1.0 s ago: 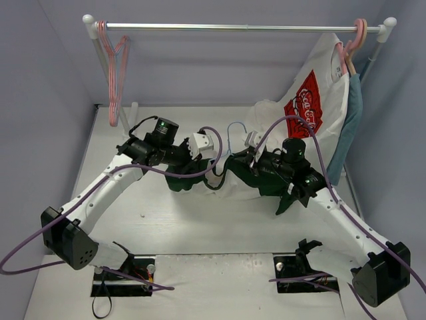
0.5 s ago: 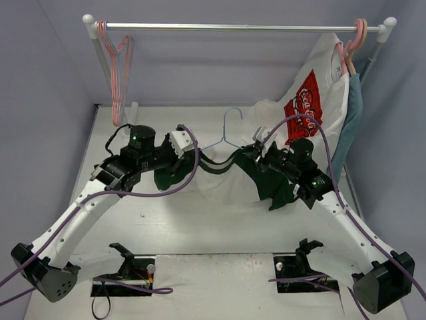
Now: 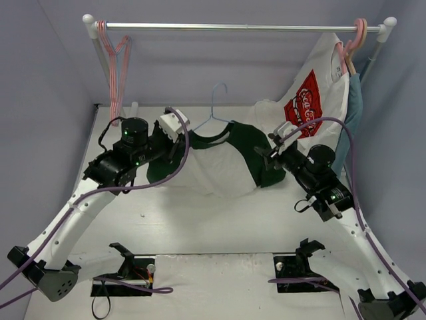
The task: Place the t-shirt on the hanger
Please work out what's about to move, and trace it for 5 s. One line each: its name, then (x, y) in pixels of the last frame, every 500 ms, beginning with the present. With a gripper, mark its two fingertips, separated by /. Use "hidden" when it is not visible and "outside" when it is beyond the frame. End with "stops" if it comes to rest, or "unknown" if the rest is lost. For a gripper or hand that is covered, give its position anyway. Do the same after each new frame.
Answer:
white t-shirt with green sleeves: (216, 161) (192, 119) (193, 128) (202, 141) (216, 135) (224, 136) (228, 139) stops
light blue wire hanger: (213, 124) (193, 52) (200, 59) (209, 69) (228, 61) (243, 63) (256, 72) stops
robot's left gripper: (185, 139)/(185, 140) (164, 86)/(164, 86) (173, 89)/(174, 89) (203, 92)/(204, 92) (218, 78)/(219, 78) (233, 84)/(234, 85) (245, 91)/(250, 93) (237, 92)/(256, 100) (161, 129)/(183, 135) (149, 177)/(168, 183) (143, 183)/(162, 188)
robot's right gripper: (256, 146)/(267, 136) (269, 141)/(282, 132) (271, 142)/(285, 133) (269, 145)/(283, 137) (270, 146)/(284, 139) (271, 149)/(285, 141) (272, 149)/(287, 142) (276, 149)/(294, 141) (281, 155)/(310, 148) (290, 167)/(318, 163) (293, 171)/(320, 170)

